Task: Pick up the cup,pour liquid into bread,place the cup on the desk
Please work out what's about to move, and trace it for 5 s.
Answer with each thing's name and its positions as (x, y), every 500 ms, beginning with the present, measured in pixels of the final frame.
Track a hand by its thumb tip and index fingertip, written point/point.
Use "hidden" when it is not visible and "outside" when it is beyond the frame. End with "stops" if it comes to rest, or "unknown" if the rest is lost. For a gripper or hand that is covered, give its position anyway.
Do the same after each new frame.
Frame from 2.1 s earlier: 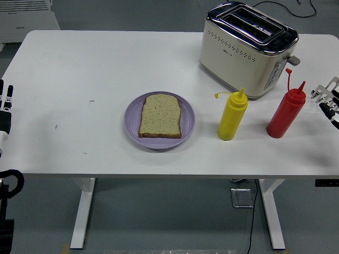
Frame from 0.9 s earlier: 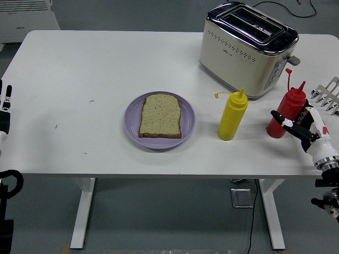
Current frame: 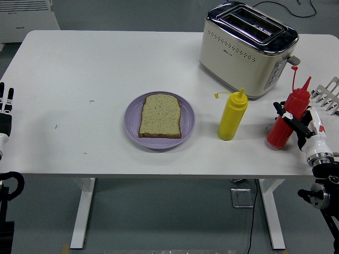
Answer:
red squeeze bottle: (289, 117) (294, 117) (299, 113) (310, 92) (318, 47) (280, 22) (237, 19) (216, 28) (219, 23) (217, 32) (219, 40)
left robot hand: (12, 89)/(2, 83) (11, 90)/(2, 84) (9, 89)/(0, 83) (8, 88)/(0, 82) (7, 87)/(0, 82) (5, 88)/(0, 82) stops
right robot hand: (275, 104)/(281, 103) (276, 99)/(280, 104) (280, 93)/(285, 101) (290, 73)/(295, 82) (290, 33)/(298, 39) (244, 27)/(256, 14) (209, 33)/(227, 4) (193, 43)/(202, 10) (197, 39)/(204, 6) (200, 50)/(200, 19) (200, 57)/(202, 29)

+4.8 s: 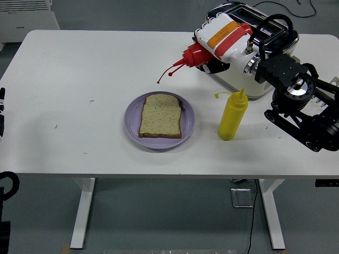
red squeeze bottle: (213, 47) (228, 29) (251, 24) (287, 30) (308, 58) (299, 86) (292, 99) (290, 103) (290, 106) stops
right robot hand: (197, 66)/(194, 39) (205, 43)/(214, 15) (220, 27)/(233, 8) (262, 16)/(270, 19) (291, 37)/(297, 46) (281, 67)/(286, 76) (276, 80)/(280, 88) (276, 84)/(280, 93) (276, 88)/(281, 94) (280, 91)/(285, 90) (276, 95)/(288, 86)

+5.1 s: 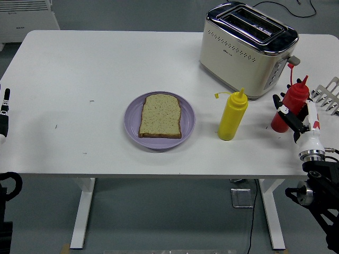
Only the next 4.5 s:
right robot hand: (275, 96)/(288, 86) (287, 96)/(311, 77) (315, 95)/(335, 81) outside outside outside outside outside outside outside

